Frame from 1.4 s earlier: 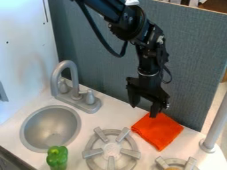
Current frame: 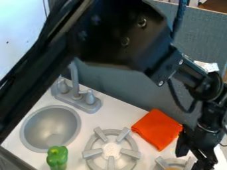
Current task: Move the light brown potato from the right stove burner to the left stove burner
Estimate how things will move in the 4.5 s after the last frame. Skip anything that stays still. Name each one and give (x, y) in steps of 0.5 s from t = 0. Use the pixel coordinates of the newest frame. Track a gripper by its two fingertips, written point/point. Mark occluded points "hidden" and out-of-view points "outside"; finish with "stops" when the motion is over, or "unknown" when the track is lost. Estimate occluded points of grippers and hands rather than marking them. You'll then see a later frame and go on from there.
light brown potato: (173, 169) (173, 169) (173, 169) (171, 169) (154, 159) (120, 140) (103, 143) (101, 148) (106, 148) (107, 145)
black robot gripper: (178, 156)/(196, 169) (176, 165)/(195, 169) (173, 169)/(190, 169) (168, 168)/(181, 169) (153, 156)/(166, 163) (119, 137)/(130, 145) (101, 140)/(112, 148) (99, 145)/(110, 152) (101, 144)/(115, 152) (97, 130)/(112, 139)

